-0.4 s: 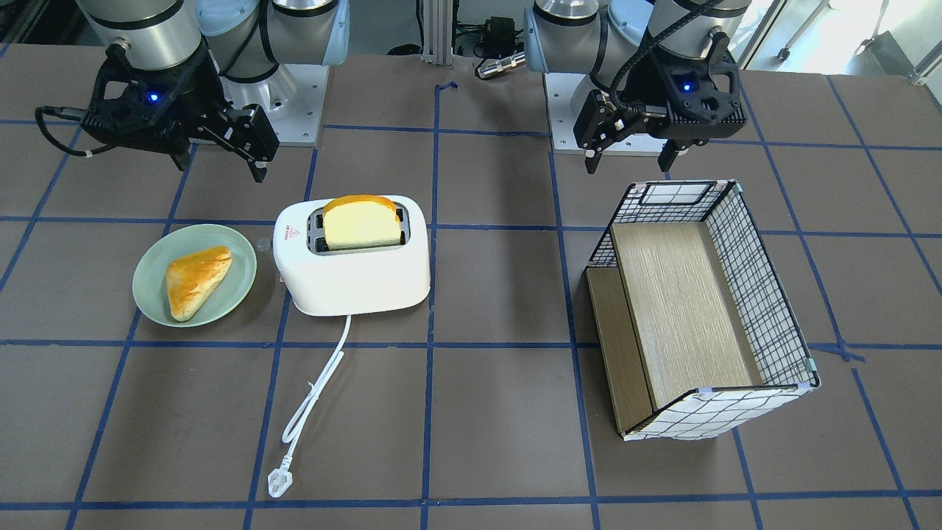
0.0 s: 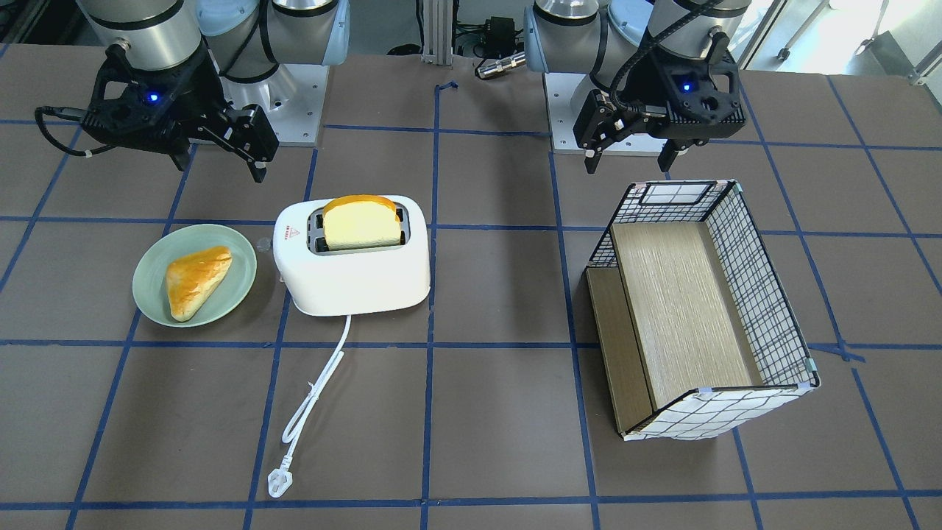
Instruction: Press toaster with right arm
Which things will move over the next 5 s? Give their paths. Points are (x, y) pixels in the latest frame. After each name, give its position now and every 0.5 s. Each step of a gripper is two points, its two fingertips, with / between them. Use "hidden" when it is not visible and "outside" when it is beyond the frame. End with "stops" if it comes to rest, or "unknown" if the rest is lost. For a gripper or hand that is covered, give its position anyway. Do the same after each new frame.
robot's right gripper: (259, 178)/(189, 167) (260, 179)/(191, 169) (258, 182)/(189, 171) (257, 185)/(188, 175) (260, 184)/(191, 173) (260, 185)/(191, 175) (258, 189)/(192, 179) (236, 194)/(212, 190) (210, 203)/(210, 203) (220, 217)/(220, 217) (229, 229)/(229, 229)

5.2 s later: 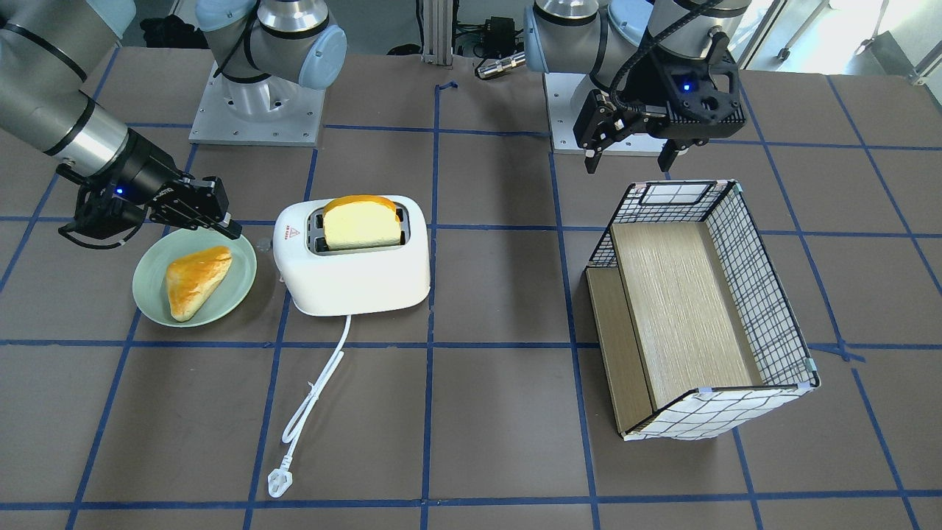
yellow bread slice with orange crust: (362, 231) (362, 234) (362, 236) (363, 241) (364, 247) (365, 251) (364, 248) (362, 236) (361, 227) stops
small grey toaster lever: (263, 244) (264, 247) (265, 249) (266, 255) (268, 262) (269, 266) (268, 262) (266, 251) (263, 241) stops
robot's right gripper: (238, 234)/(238, 234) (257, 246)/(257, 246) (262, 249)/(262, 249) (264, 255)/(263, 255) (265, 262)/(265, 262) (267, 269)/(267, 269) (258, 270)/(258, 270) (237, 265)/(237, 265) (201, 246)/(199, 246) (194, 222)/(153, 218) (193, 199)/(131, 188)

